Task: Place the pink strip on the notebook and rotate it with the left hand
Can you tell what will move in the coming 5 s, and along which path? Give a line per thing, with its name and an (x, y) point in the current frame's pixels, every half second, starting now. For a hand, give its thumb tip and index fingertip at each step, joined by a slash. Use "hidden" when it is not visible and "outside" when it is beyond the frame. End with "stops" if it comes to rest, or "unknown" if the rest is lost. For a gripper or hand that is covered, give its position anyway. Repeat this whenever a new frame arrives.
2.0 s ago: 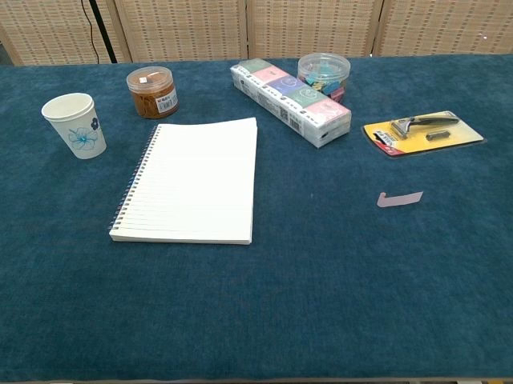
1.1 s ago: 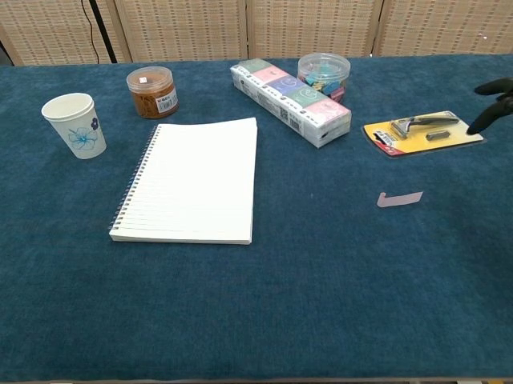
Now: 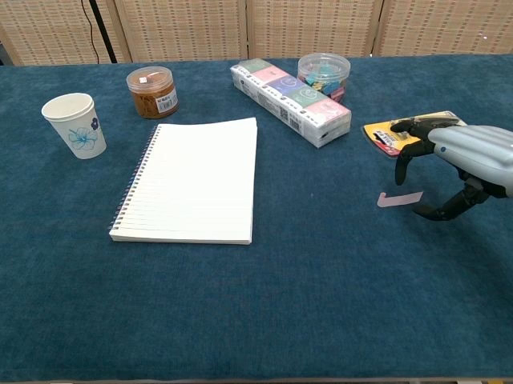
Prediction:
pink paper strip: (400, 200) (400, 200) (400, 200) (397, 197) (390, 191) (349, 168) (273, 145) (228, 160) (215, 184) (218, 185) (222, 183)
right robot hand: (413, 210)/(399, 185) (410, 204)/(402, 185) (408, 201)/(404, 190) (404, 195)/(403, 190) (398, 191)/(400, 187) (359, 168)/(361, 164) (284, 143)/(285, 139) (238, 157)/(238, 154) (225, 179)/(219, 171) (227, 173)/(199, 143) (245, 154)/(193, 87)

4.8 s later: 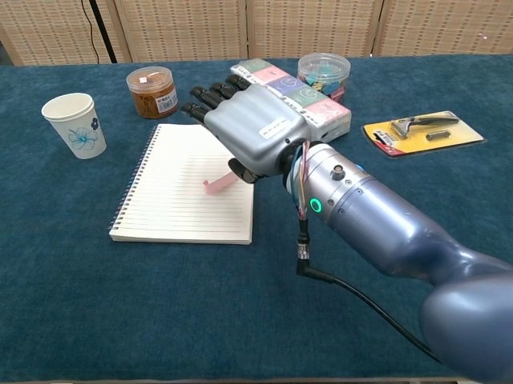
right robot hand: (229, 162)/(181, 109) (269, 142)/(212, 54) (456, 122)/(459, 10) outside outside outside outside outside outside outside outside
left robot hand: outside outside outside (0, 136)/(61, 66) (95, 197)/(156, 128) (137, 220)/(188, 158) (149, 210)/(181, 163) (165, 203)/(182, 167) (188, 209)/(198, 173) (207, 225)/(216, 183) (216, 240)/(227, 193)

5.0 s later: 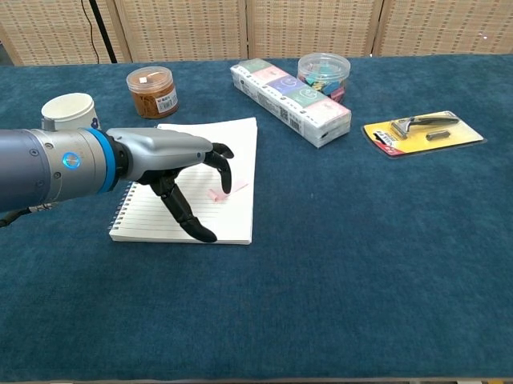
pink paper strip: (227, 191) (227, 191) (226, 192) (224, 190) (222, 188) (220, 186) (218, 187) stops
left robot hand: (216, 240)/(227, 193) (206, 232)/(220, 183) (206, 238)/(218, 191) (202, 242)/(214, 194) (196, 244)/(210, 195) (193, 250)/(209, 201) (189, 251)/(204, 202) (188, 254)/(204, 205) (186, 254)/(202, 205) stops

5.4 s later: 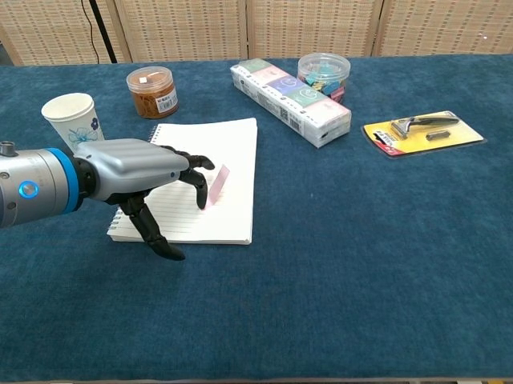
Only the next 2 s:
left robot hand: (184, 258)/(201, 209) (180, 254)/(196, 206) (181, 256)/(197, 208) (187, 262)/(205, 212) (166, 205)/(198, 133)

